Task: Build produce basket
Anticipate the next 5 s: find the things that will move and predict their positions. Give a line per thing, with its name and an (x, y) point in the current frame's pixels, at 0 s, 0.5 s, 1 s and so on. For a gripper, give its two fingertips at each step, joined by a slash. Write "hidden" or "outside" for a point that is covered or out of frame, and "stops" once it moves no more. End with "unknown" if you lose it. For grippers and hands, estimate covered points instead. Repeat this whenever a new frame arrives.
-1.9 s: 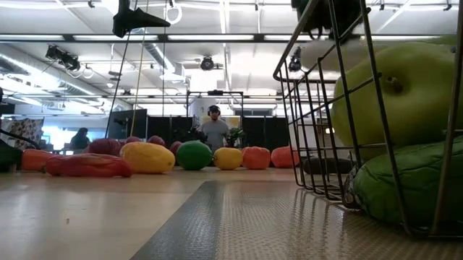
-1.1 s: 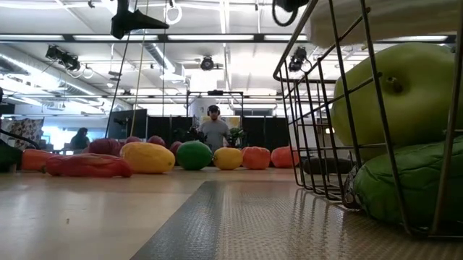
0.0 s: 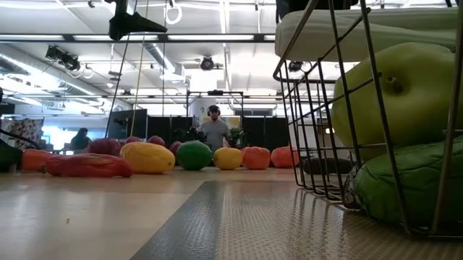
small dark cucumber: (328, 165) (328, 165) (328, 165) (328, 165) (328, 165) (328, 165) (329, 158) (326, 72) hidden hidden hidden
robot's right gripper: outside/(378, 48) (318, 9)/(320, 55) (302, 68)/(310, 86) (356, 124)/(344, 130) (376, 160)/(364, 158) (350, 171)/(345, 170) (363, 159)/(360, 160) (340, 75)/(341, 82) outside outside outside

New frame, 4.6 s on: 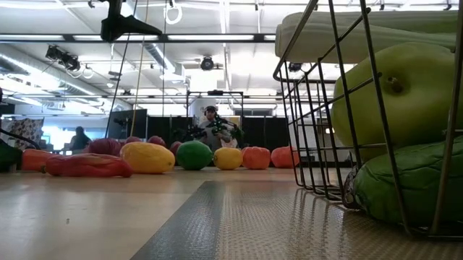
red chili pepper: (88, 165) (88, 165) (88, 165) (88, 165) (88, 165) (84, 164) (80, 164) (148, 109) (232, 29) hidden hidden
robot's left gripper: (163, 32)/outside (162, 27)/outside (158, 34)/outside (109, 94)/(97, 74) (103, 133)/(71, 119) (79, 160)/(41, 153) (63, 160)/(47, 157) (131, 107)/(131, 106) (236, 11)/(237, 9) outside outside
robot's right gripper: outside outside outside outside/(317, 40) outside/(314, 33) outside/(326, 24) outside/(327, 24) outside/(335, 26) outside outside outside

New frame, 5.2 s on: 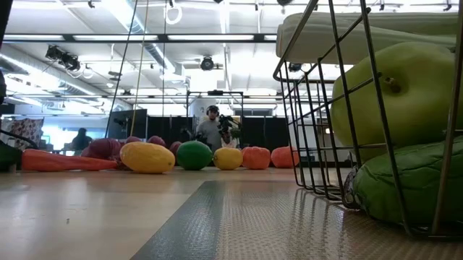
robot's left gripper: outside (245, 13)/(250, 0) (240, 19)/(246, 3) (222, 26)/(225, 12) (198, 31)/(198, 17) (176, 79)/(180, 70) (222, 58)/(234, 43) (216, 20)/(226, 5) outside (192, 1)/outside outside
robot's right gripper: outside outside outside outside outside (343, 1)/(347, 34) (298, 61)/(308, 75) (288, 107)/(302, 116) (263, 111)/(281, 124) (245, 129)/(268, 144) (248, 141)/(274, 152)

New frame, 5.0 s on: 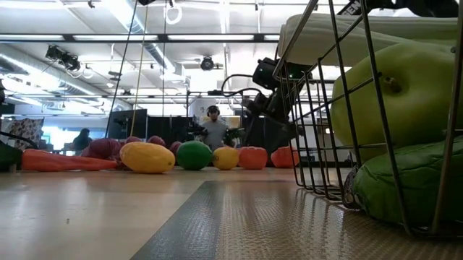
red-orange tangerine: (252, 158) (253, 156) (252, 155) (243, 154) (238, 154) (237, 154) (238, 154) (238, 154) (238, 154) (230, 155) (216, 157)
light green apple: (402, 103) (402, 103) (402, 103) (402, 103) (402, 103) (402, 103) (398, 104) (391, 105) stops
wrinkled green vegetable: (421, 183) (421, 183) (421, 183) (421, 183) (421, 183) (421, 183) (416, 181) (409, 180) stops
robot's right gripper: (248, 141)/(274, 152) (245, 141)/(271, 151) (242, 153)/(267, 162) (238, 149)/(259, 158) (246, 155)/(253, 158) (242, 149)/(252, 156) (239, 139)/(258, 151) (234, 135)/(255, 148) (232, 135)/(252, 146) (230, 145)/(251, 156) (223, 139)/(243, 151)

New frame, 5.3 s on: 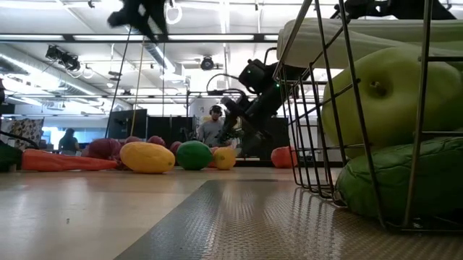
small yellow lemon: (224, 158) (224, 158) (228, 158) (254, 94) (273, 46) hidden hidden (459, 42) stops
oblong yellow mango: (148, 157) (148, 157) (148, 157) (148, 157) (148, 157) (148, 157) (149, 157) (150, 157) (153, 158) (168, 158) (183, 156)
robot's left gripper: (157, 46)/(167, 38) (153, 82)/(164, 73) (152, 79)/(164, 69) (155, 79)/(166, 69) (151, 103)/(154, 95) (138, 130)/(121, 128) (144, 151)/(127, 152) (136, 161)/(116, 161) (137, 142)/(123, 137) (153, 162)/(153, 160) (162, 164)/(168, 163)
robot's right gripper: (220, 141)/(240, 157) (220, 148)/(243, 159) (218, 161)/(233, 170) (236, 100)/(248, 115) outside/(313, 22) outside outside outside outside outside outside

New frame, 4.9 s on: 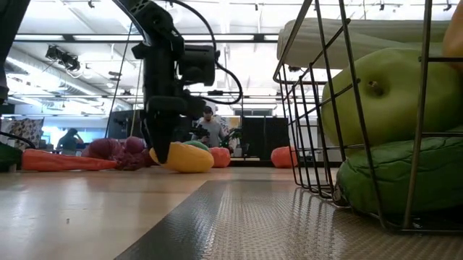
oblong yellow mango: (182, 157) (187, 153) (202, 135) (234, 92) hidden hidden hidden hidden hidden hidden (402, 16)
robot's left gripper: (159, 164)/(164, 163) (167, 163)/(172, 162) (181, 148)/(187, 143) (233, 62)/(239, 42) outside outside outside outside (206, 29)/(210, 0) (209, 27)/outside (196, 40)/(197, 22)
robot's right gripper: outside outside outside outside outside outside outside outside outside outside outside/(409, 8)

